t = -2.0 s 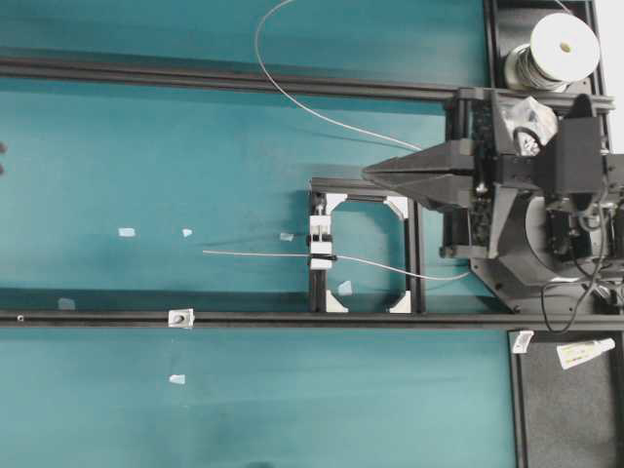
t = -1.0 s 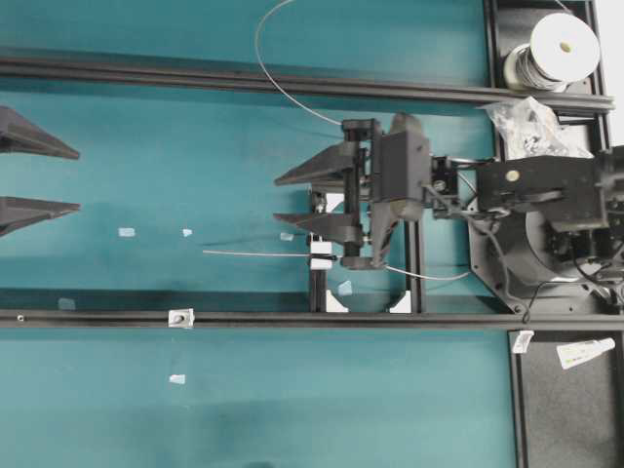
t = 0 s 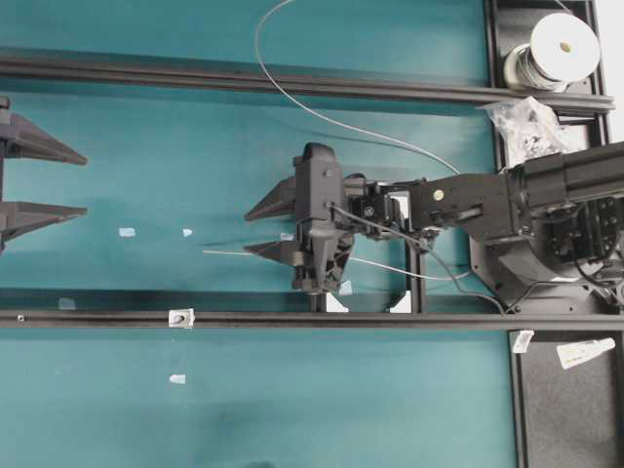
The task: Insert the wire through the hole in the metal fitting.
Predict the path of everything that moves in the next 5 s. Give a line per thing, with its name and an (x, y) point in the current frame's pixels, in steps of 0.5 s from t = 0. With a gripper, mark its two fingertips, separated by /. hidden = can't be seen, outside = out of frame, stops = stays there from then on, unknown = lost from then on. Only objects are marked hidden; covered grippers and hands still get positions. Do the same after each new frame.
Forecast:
robot's left gripper: (88, 151)/(87, 228) (88, 151)/(87, 228) (88, 151)/(87, 228) (88, 151)/(87, 229) (88, 151)/(87, 229) (87, 151)/(87, 229) (87, 152)/(86, 229) (87, 151)/(86, 229) (85, 153)/(83, 232) (77, 185)/(69, 262) (90, 216)/(78, 291)
robot's right gripper: (249, 255)/(253, 216) (241, 269)/(244, 230) (241, 273)/(247, 236) (242, 274)/(248, 238) (243, 275)/(249, 239) (242, 257)/(242, 256) (246, 257)/(246, 256) (253, 248)/(253, 247) (263, 255)/(263, 254) (299, 278)/(299, 277) (285, 309)/(285, 308)

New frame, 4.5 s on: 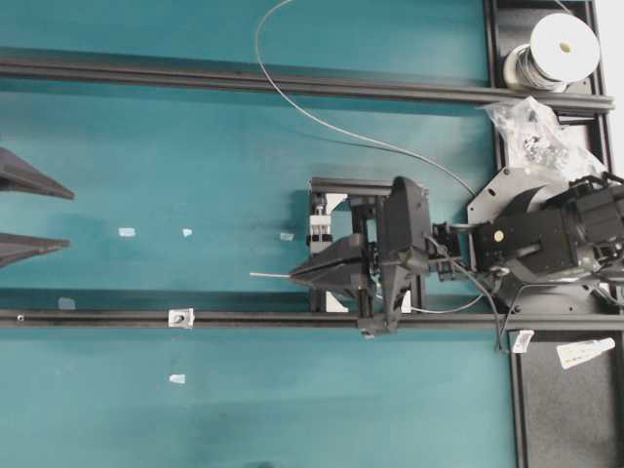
robot's left gripper: (77, 186)/(69, 263) (91, 217)/(78, 292) (113, 249)/(96, 323) (114, 250)/(97, 324) (116, 251)/(98, 325) (116, 251)/(99, 324) (116, 252)/(99, 325) (120, 253)/(103, 326) stops
robot's right gripper: (299, 279)/(299, 278) (285, 309)/(285, 308) (279, 315)/(279, 314) (277, 314)/(277, 313) (280, 328)/(280, 327) (278, 328)/(278, 327) (270, 329)/(270, 327) (264, 321)/(264, 319) (253, 322)/(253, 321) (250, 328)/(250, 327) (246, 319)/(246, 318)

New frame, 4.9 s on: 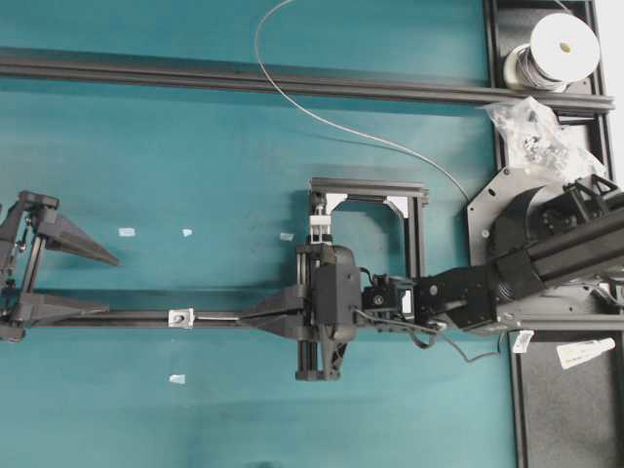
robot's left gripper: (121, 252)/(105, 325) (121, 251)/(105, 323) (121, 251)/(105, 323) (121, 251)/(105, 323) (121, 251)/(105, 323) (124, 252)/(110, 324) (135, 255)/(122, 326) (148, 264)/(139, 331) (166, 272)/(162, 328) (166, 290)/(160, 347) (171, 297)/(167, 346)
robot's right gripper: (247, 320)/(247, 319) (245, 319)/(245, 318) (242, 317)/(242, 316) (240, 325)/(240, 323) (239, 326)/(239, 324) (224, 314)/(224, 312) (207, 319)/(207, 317) stops

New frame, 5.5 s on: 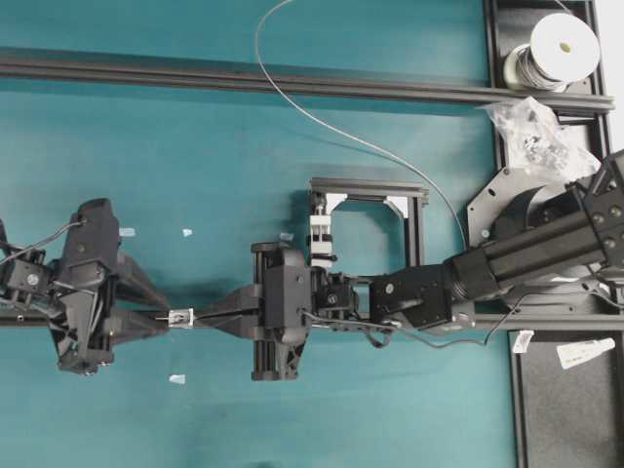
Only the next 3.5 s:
thin white wire: (364, 142) (363, 142) (362, 142) (356, 138) (350, 132) (343, 127) stops
robot's left gripper: (168, 317)/(168, 327) (166, 322)/(166, 322) (164, 322)/(164, 322) (116, 308)/(116, 308) (64, 303)/(64, 303) (50, 308)/(50, 308) (51, 301)/(50, 314) (57, 262)/(53, 324)
robot's right gripper: (204, 319)/(204, 318) (205, 320)/(205, 318) (202, 344)/(207, 295) (213, 346)/(218, 287) stops

